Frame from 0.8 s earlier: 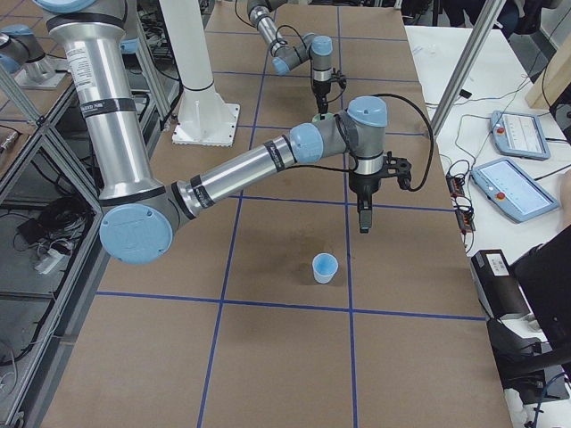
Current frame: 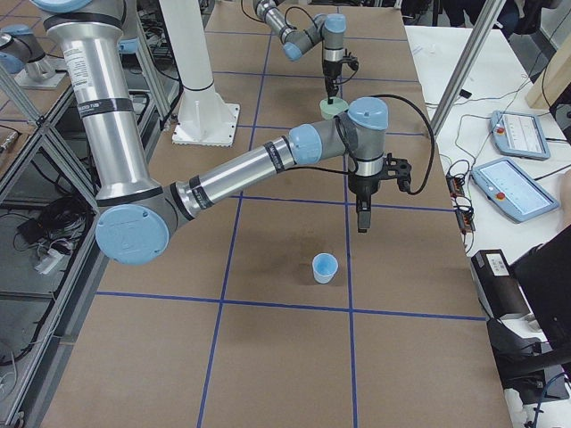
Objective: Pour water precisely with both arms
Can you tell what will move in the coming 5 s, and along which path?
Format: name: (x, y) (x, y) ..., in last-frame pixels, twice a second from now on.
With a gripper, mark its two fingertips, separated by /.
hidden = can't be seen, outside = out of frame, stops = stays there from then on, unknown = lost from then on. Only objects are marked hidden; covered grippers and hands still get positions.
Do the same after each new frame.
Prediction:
pale green bowl: (334, 108) (325, 88) (316, 69) (308, 49) stops
robot's left gripper: (330, 105)/(330, 105) (326, 61)/(326, 62) (311, 40)/(311, 40) (308, 44)/(308, 44) (309, 46)/(308, 47) (318, 33)/(315, 39) (329, 11)/(325, 19) outside outside outside outside
robot's right gripper: (361, 207)/(363, 231) (356, 211)/(359, 236) (352, 223)/(356, 251) (349, 225)/(353, 254) (349, 225)/(353, 254) (347, 228)/(350, 257) (343, 237)/(346, 266) (328, 258)/(330, 288) (320, 267)/(321, 297) (314, 267)/(314, 298) (314, 265)/(313, 296)

